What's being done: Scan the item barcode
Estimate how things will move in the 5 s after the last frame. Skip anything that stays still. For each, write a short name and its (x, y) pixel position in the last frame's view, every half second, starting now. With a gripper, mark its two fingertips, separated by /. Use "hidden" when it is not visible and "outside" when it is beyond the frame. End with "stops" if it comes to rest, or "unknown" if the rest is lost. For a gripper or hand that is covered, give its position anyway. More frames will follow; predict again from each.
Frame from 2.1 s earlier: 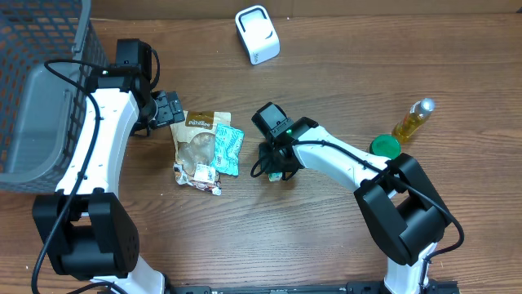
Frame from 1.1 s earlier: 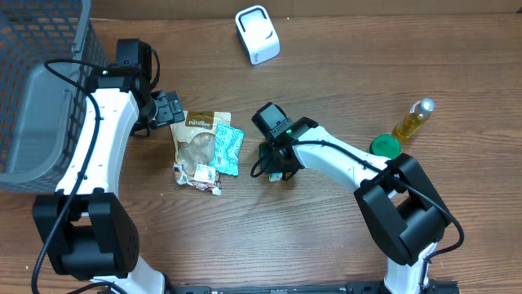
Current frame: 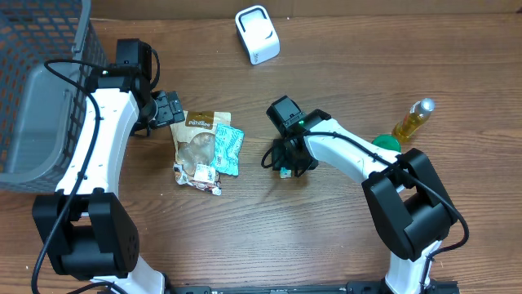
small teal tissue pack: (285, 160) (285, 160) (285, 160) (285, 160) (285, 160) (285, 160) (285, 160) (280, 161) (267, 163) stops
robot's right gripper: (279, 164)/(299, 164) (273, 152)/(296, 151) (288, 134)/(306, 135) (307, 144)/(316, 144) (304, 151)/(308, 152) (302, 154)/(302, 154) (300, 156)/(300, 156) (290, 162)/(290, 162) (273, 161)/(290, 161) (276, 159)/(284, 159) (272, 156)/(280, 156)

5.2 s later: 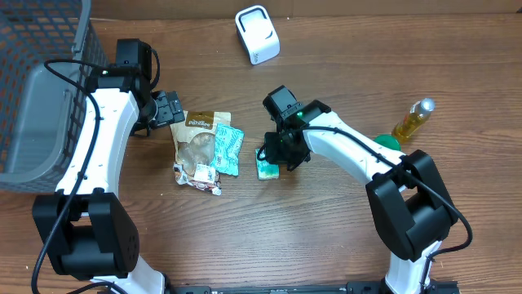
small teal tissue pack: (267, 163) (267, 164) (267, 165) (267, 165) (267, 165) (268, 166) (273, 167) (275, 168) (268, 166) (270, 165) (277, 164)
robot's right gripper: (272, 160)/(280, 160) (275, 159)/(284, 160) (273, 165)/(282, 166) (274, 162)/(284, 163) (273, 164)/(282, 165) (272, 165)/(280, 166) (280, 169)/(280, 169) (279, 167)/(279, 167) (276, 162)/(276, 162) (278, 164)/(278, 164) (284, 163)/(284, 163)

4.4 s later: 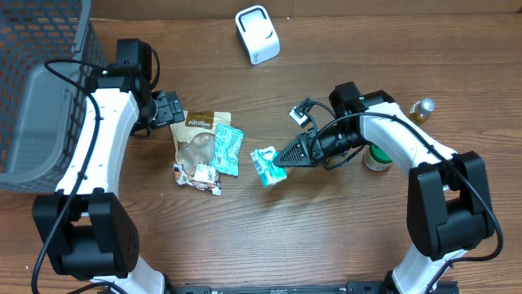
small teal tissue pack: (268, 166) (276, 164) (283, 163) (296, 136) (303, 83) (300, 34) hidden hidden hidden hidden hidden
robot's right gripper: (277, 163)/(277, 163) (282, 163)/(282, 163) (291, 162)/(291, 162) (302, 135)/(302, 135) (313, 74)/(313, 74) (306, 27)/(306, 27) (278, 14)/(278, 14) (264, 19)/(264, 19) (264, 20)/(264, 20) (268, 22)/(268, 22) (275, 35)/(277, 34)

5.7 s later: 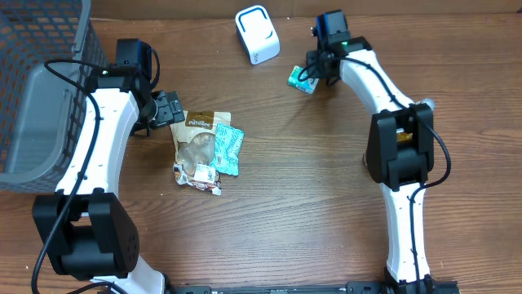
small teal tissue pack: (303, 79) (294, 88) (294, 89) hidden hidden hidden hidden hidden hidden (328, 142) (337, 155)
robot's right gripper: (315, 72)/(324, 71) (307, 83)/(317, 83) (300, 81)/(311, 82) (300, 96)/(306, 96) (295, 50)/(295, 50) (266, 17)/(266, 17) (270, 32)/(270, 32) (291, 32)/(291, 32) (330, 111)/(330, 111) (332, 146)/(334, 146) (321, 142)/(337, 143)

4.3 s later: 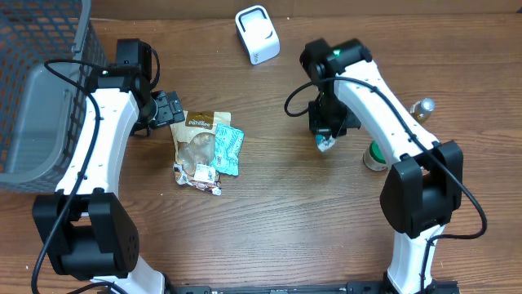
small teal tissue pack: (325, 137) (333, 150) (337, 156) (338, 156) (347, 155) (354, 153) stops
robot's left gripper: (136, 130)/(175, 117) (136, 130)/(175, 117) (136, 130)/(175, 117) (136, 130)/(175, 117) (136, 130)/(175, 117) (136, 130)/(175, 117) (136, 130)/(175, 117) (136, 129)/(175, 117) (181, 121)/(181, 121) (216, 135)/(217, 135) (206, 132)/(218, 130)
robot's right gripper: (333, 138)/(333, 138) (330, 147)/(349, 147) (309, 146)/(316, 147) (312, 157)/(318, 157) (336, 158)/(343, 159) (338, 159)/(348, 160) (280, 135)/(297, 137) (256, 115)/(277, 117) stops

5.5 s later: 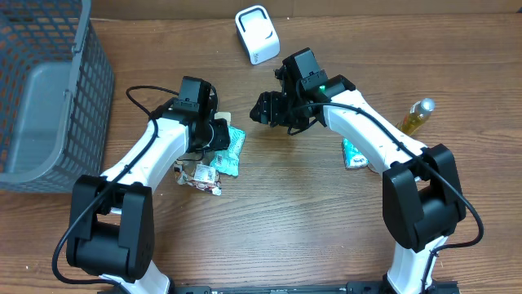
light teal flat packet: (228, 150) (246, 158) (254, 162) stops
brown snack pouch: (200, 152) (211, 153) stops
robot's left gripper: (217, 142)/(228, 141) (245, 148)/(253, 148) (248, 152)/(253, 152) (236, 155)/(240, 155) (238, 156)/(238, 156) (239, 152)/(239, 152) (244, 156)/(246, 156) (248, 163)/(248, 163) (251, 163)/(251, 163) (249, 158)/(249, 158) (234, 164)/(234, 164)
robot's right gripper: (256, 117)/(279, 120) (274, 119)/(297, 125) (289, 125)/(293, 127) (264, 141)/(264, 141) (264, 141)/(264, 141) (266, 146)/(266, 146) (264, 149)/(264, 149) (267, 157)/(267, 157) (281, 164)/(281, 164) (292, 157)/(292, 157) (267, 139)/(267, 139)

